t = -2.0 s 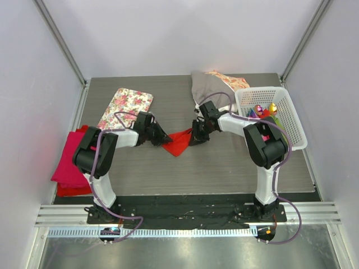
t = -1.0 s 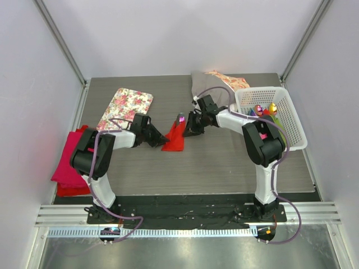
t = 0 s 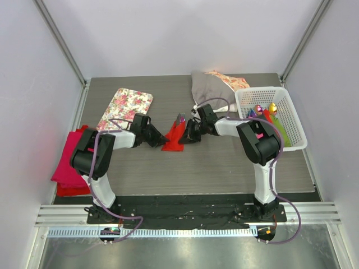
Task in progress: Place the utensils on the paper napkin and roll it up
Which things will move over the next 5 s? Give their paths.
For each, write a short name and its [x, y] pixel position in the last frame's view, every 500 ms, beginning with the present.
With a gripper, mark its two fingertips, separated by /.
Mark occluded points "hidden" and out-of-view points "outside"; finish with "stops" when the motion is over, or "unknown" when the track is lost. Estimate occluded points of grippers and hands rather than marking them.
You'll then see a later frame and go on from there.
robot's left gripper: [168, 141]/[168, 141] [169, 141]/[169, 141] [172, 141]/[172, 141] [175, 136]/[175, 136] [181, 134]/[181, 134] [180, 137]/[180, 137] [176, 140]/[176, 139] stops
robot's right gripper: [179, 143]/[180, 143] [179, 143]/[180, 143] [179, 143]/[180, 143] [179, 143]/[180, 143] [179, 143]/[179, 143] [180, 143]/[180, 143] [179, 142]/[179, 143] [189, 123]/[189, 123] [184, 125]/[184, 126] [183, 130]/[183, 131] [182, 131]/[182, 131]

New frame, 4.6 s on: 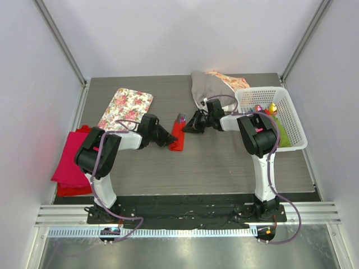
robot's left gripper: [176, 139]/[176, 139] [178, 139]/[178, 139] [183, 135]/[183, 135] [184, 138]/[184, 138] [183, 140]/[184, 137] [183, 140]/[187, 132] [183, 140]/[187, 132] [183, 140]/[187, 133] [183, 140]/[187, 134] [183, 139]/[187, 134] [185, 135]/[186, 133]
robot's right gripper: [183, 131]/[183, 131] [182, 131]/[182, 131] [182, 131]/[182, 131] [182, 131]/[182, 131] [182, 130]/[183, 131] [185, 119]/[191, 124] [184, 128]/[189, 131] [185, 127]/[190, 131] [182, 120]/[184, 121] [183, 133]/[184, 134] [184, 133]/[185, 134]

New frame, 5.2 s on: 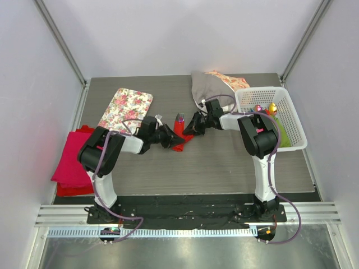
robot's left gripper: [184, 141]/[185, 140] [183, 144]/[183, 144] [183, 143]/[183, 143] [183, 143]/[183, 143] [182, 139]/[182, 138] [183, 139]/[183, 139] [183, 142]/[183, 142] [183, 143]/[183, 143] [183, 142]/[183, 142] [183, 142]/[183, 142] [177, 136]/[182, 129]
robot's right gripper: [184, 133]/[185, 134] [183, 132]/[184, 133] [179, 118]/[181, 120] [177, 127]/[178, 128] [177, 128]/[178, 128] [177, 128]/[178, 129] [178, 121]/[183, 124] [181, 119]/[190, 122] [179, 126]/[185, 127] [181, 127]/[181, 127] [182, 129]/[182, 129]

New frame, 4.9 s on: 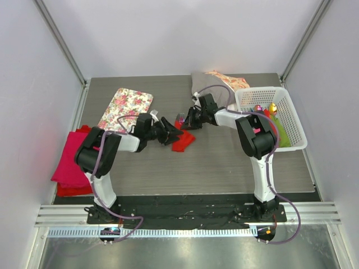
red paper napkin: [182, 137] [181, 137] [183, 130] [181, 118] [177, 121] [175, 126] [175, 128] [175, 129] [175, 129] [175, 129] [170, 120]
iridescent purple fork: [179, 132] [179, 132] [180, 126] [177, 113] [172, 116] [169, 122] [168, 124] [168, 124] [168, 125] [168, 125] [164, 116]
metal knife: [177, 131] [178, 132] [180, 125] [177, 111] [172, 113] [169, 118] [168, 120] [168, 121] [167, 122] [167, 122] [162, 114]
robot's left gripper: [179, 138]/[182, 132] [159, 123]/[166, 113] [153, 119]/[160, 112] [155, 113]/[159, 114] [167, 117]/[170, 125] [171, 118]/[173, 128] [170, 119]/[172, 128] [170, 118]/[171, 127] [169, 119]/[170, 124] [170, 122]/[170, 122] [165, 112]/[165, 112]
robot's right gripper: [182, 129]/[182, 129] [181, 127]/[181, 127] [180, 122]/[180, 122] [178, 108]/[178, 108] [172, 110]/[173, 110] [170, 116]/[170, 116] [169, 117]/[169, 117] [168, 119]/[168, 119] [168, 120]/[168, 120] [169, 119]/[169, 119] [176, 114]/[183, 111]

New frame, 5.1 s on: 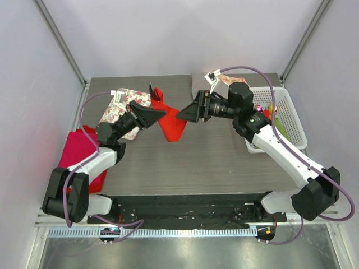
red paper napkin: [169, 118] [169, 115] [166, 112] [167, 112] [169, 110] [166, 109] [165, 108] [166, 110] [166, 110] [167, 107] [167, 107]
iridescent purple fork: [163, 114] [163, 111] [164, 108] [164, 107] [164, 105] [164, 104] [164, 104] [165, 104] [166, 103] [168, 101] [168, 101]
metal knife: [162, 112] [160, 109] [161, 106] [161, 104] [161, 103] [161, 102] [161, 102] [162, 102] [163, 102] [165, 99] [165, 99]
robot's left gripper: [165, 110]/[165, 111] [164, 107]/[164, 107] [164, 104]/[164, 104] [165, 104]/[165, 104] [165, 101]/[164, 102] [165, 100]/[165, 100] [165, 100]/[165, 100] [166, 101]/[166, 101] [166, 101]/[166, 101] [165, 101]/[166, 104] [171, 106]/[172, 107]
robot's right gripper: [177, 115]/[184, 113] [184, 116]/[184, 116] [176, 115]/[176, 115] [171, 117]/[171, 117] [193, 104]/[198, 104] [170, 115]/[176, 112] [168, 116]/[175, 112] [166, 119]/[170, 116] [167, 119]/[167, 119] [169, 115]/[169, 115] [169, 116]/[169, 116]

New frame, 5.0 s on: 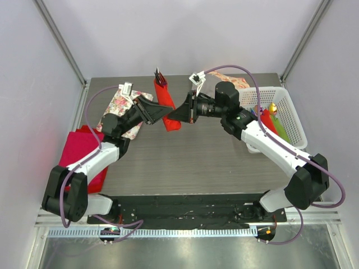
robot's left gripper: [171, 105]/[172, 107] [172, 103]/[171, 103] [172, 103]/[171, 104] [173, 105]/[172, 105] [172, 103]/[172, 103] [172, 102]/[172, 102] [173, 103]/[173, 103] [175, 105]/[175, 105] [176, 106]/[176, 106] [176, 104]/[176, 104] [178, 103]/[178, 103]
robot's right gripper: [169, 116]/[169, 116] [169, 116]/[169, 116] [169, 116]/[169, 116] [169, 116]/[169, 116] [167, 119]/[171, 116] [170, 122]/[170, 122] [175, 117]/[180, 113] [173, 113]/[177, 110] [173, 106]/[177, 104] [172, 114]/[176, 112] [172, 113]/[175, 112]

